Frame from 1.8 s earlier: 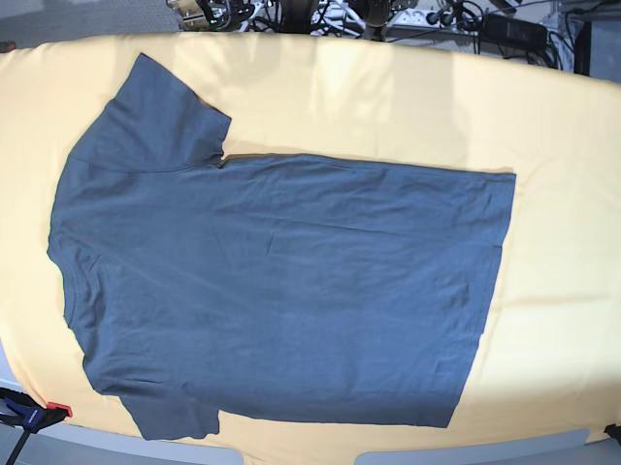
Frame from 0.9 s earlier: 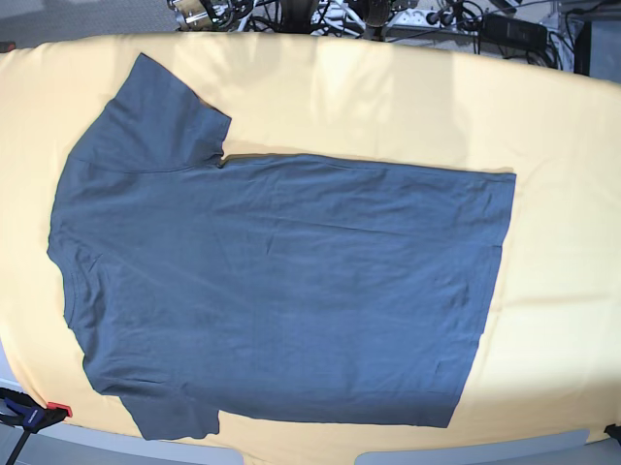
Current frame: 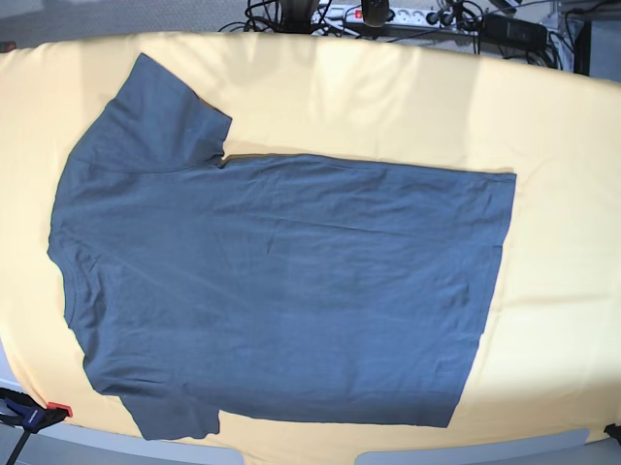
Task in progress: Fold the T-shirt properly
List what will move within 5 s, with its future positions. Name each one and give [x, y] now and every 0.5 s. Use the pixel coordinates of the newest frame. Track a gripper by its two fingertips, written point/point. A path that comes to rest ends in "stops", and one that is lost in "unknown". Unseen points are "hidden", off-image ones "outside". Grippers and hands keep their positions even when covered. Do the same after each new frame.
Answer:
blue T-shirt: [266, 273] [266, 273] [266, 273] [266, 273] [266, 273] [266, 273] [265, 274] [265, 275] [265, 277] [264, 272] [264, 250]
robot's left gripper: outside outside [506, 33]/[506, 33] [531, 124]/[530, 123] [541, 180]/[528, 143] [504, 187]/[499, 153] [485, 204]/[485, 199] [491, 210]/[491, 207] [490, 210]/[489, 207] [490, 210]/[489, 207] [496, 150]/[496, 147]
robot's right gripper: outside outside [99, 30]/[97, 31] [128, 114]/[127, 115] [133, 133]/[132, 134] [133, 133]/[132, 134] [135, 122]/[134, 123] [134, 103]/[109, 128] [123, 116]/[100, 138] [102, 148]/[100, 150] [76, 104]/[74, 106]

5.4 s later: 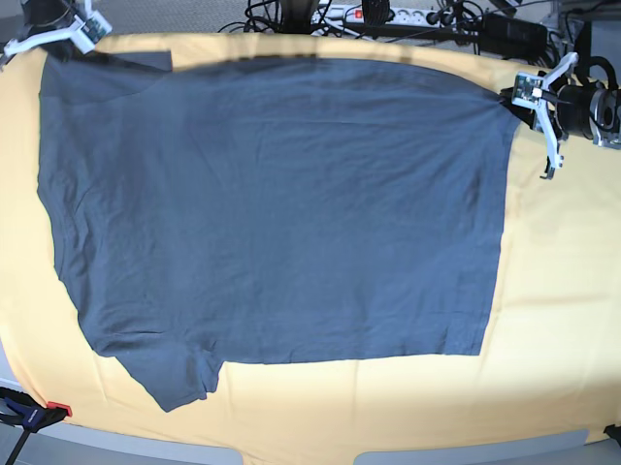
blue T-shirt: [264, 214] [259, 209] [261, 228] [264, 253] [266, 259] stops
robot's left gripper: [503, 98]/[503, 95] [493, 88]/[494, 85] [508, 151]/[509, 147] [487, 196]/[487, 193] [483, 240]/[482, 237] [496, 289]/[486, 242] [485, 238]/[479, 184] [498, 165]/[505, 119] [496, 179]/[499, 135] [484, 220]/[481, 176] [481, 222]/[479, 178]
robot's right gripper: [64, 59]/[62, 61] [50, 74]/[48, 76] [59, 153]/[57, 155] [73, 209]/[71, 211] [84, 231]/[82, 232] [86, 248]/[58, 268] [113, 215]/[86, 240] [121, 193]/[95, 219] [116, 197]/[88, 221] stops

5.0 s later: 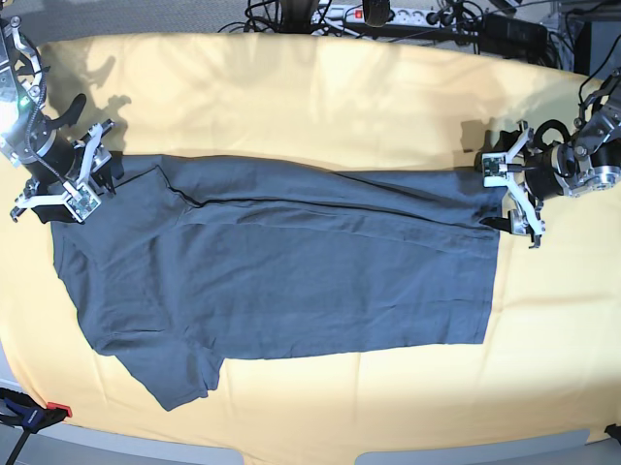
blue T-shirt: [266, 262] [265, 262] [264, 262] [263, 262] [263, 262] [263, 256] [264, 250] [264, 239] [266, 208] [259, 185] [262, 177]
robot's left gripper: [481, 222]/[479, 178] [481, 220]/[478, 195] [484, 209]/[484, 206] [490, 209]/[489, 207] [490, 209]/[489, 207] [490, 210]/[489, 207] [498, 184]/[499, 181] [503, 165]/[504, 162] [517, 124]/[518, 122] [506, 94]/[507, 91] [494, 114]/[506, 71]
robot's right gripper: [116, 197]/[88, 221] [115, 199]/[87, 222] [91, 166]/[68, 193] [75, 155]/[54, 181] [64, 161]/[42, 185] [52, 186]/[50, 188] [37, 182]/[35, 184] [50, 153]/[48, 156] [38, 128]/[36, 131] [27, 102]/[26, 105] [17, 110]/outside

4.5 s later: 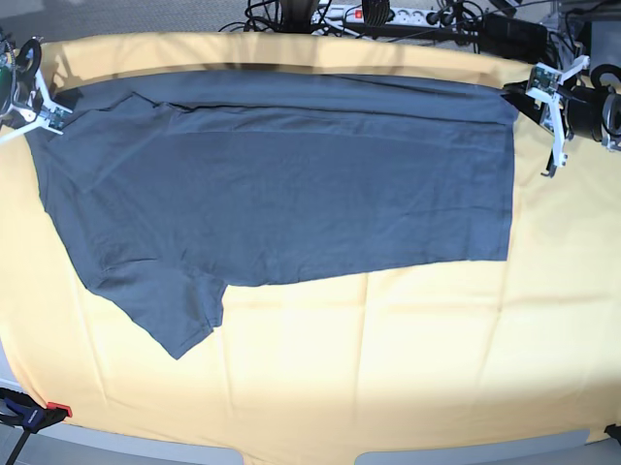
blue T-shirt: [259, 185] [262, 177] [263, 174] [263, 173] [263, 173] [263, 175] [266, 182] [273, 194] [273, 194] [275, 194] [275, 203]
robot's left gripper: [506, 94]/[507, 91] [494, 114]/[506, 71] [529, 222]/[518, 173] [561, 232]/[539, 218] [508, 234]/[488, 226] [471, 236]/[458, 229] [479, 280]/[478, 280] [481, 289]/[480, 288] [471, 287]/[471, 287] stops
robot's right gripper: [27, 102]/[26, 105] [17, 110]/outside outside outside outside outside [23, 228]/outside [61, 259]/[31, 272] [117, 308]/[95, 306] [139, 299]/[120, 294] [132, 309]/[130, 309]

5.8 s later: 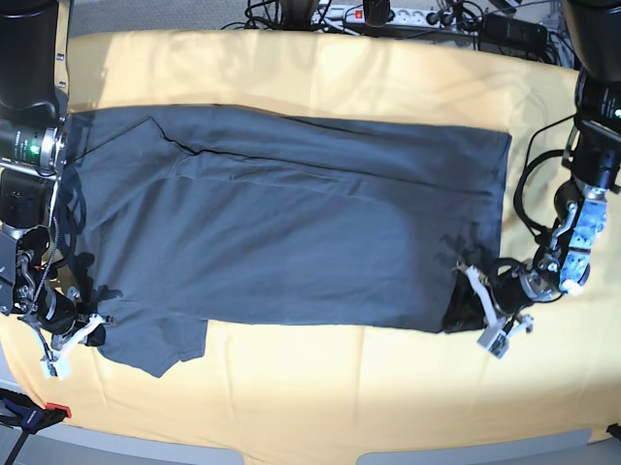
blue T-shirt: [273, 227] [271, 241] [269, 232] [262, 208] [256, 197] [255, 196] stops
robot's left gripper: [450, 325]/[449, 325] [446, 333]/[445, 332] [459, 317]/[459, 317] [458, 271]/[457, 270] [461, 214]/[461, 213] [469, 219]/[454, 194] [460, 188]/[446, 164] [462, 185]/[447, 162] [493, 242]/[476, 222] stops
robot's right gripper: [104, 349]/[102, 349] [116, 347]/[114, 347] [96, 331]/[94, 332] [79, 297]/[77, 297] [86, 275]/[84, 275] [99, 306]/[78, 307] [113, 307]/[84, 304] [123, 297]/[95, 292] [157, 287]/[140, 286] [140, 308]/[138, 308] [148, 259]/[146, 261]

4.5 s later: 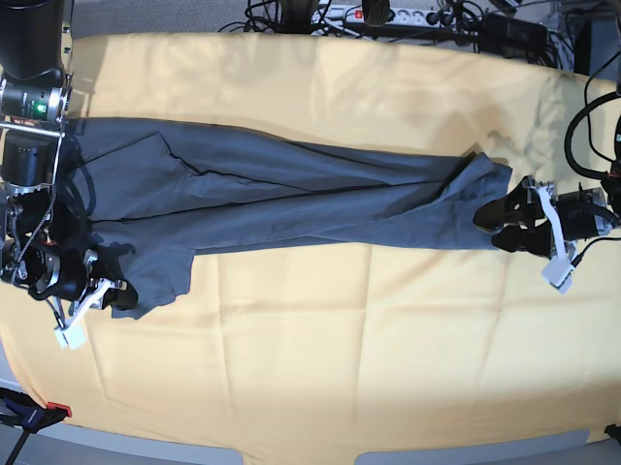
blue T-shirt: [256, 195] [258, 192] [262, 192] [262, 192] [262, 192] [262, 192] [263, 192] [261, 193] [246, 192] [230, 192] [216, 192]
robot's left gripper: [493, 242]/[476, 221] [495, 241]/[478, 220] [542, 283]/[522, 264] [562, 281]/[539, 267] [558, 232]/[535, 227] [506, 209]/[483, 207] [475, 205]/[465, 203] [496, 214]/[494, 214] [475, 220]/[474, 219] [371, 218]/[370, 216] [298, 224]/[280, 199]
robot's right gripper: [140, 308]/[138, 308] [148, 259]/[146, 261] [114, 192]/[112, 194] [101, 237]/[91, 246] [128, 191]/[127, 192] [130, 190]/[129, 190] [130, 190]/[129, 190] [134, 192]/[133, 193] [135, 192]/[134, 193] [135, 192]/[134, 192] [136, 187]/[135, 187]

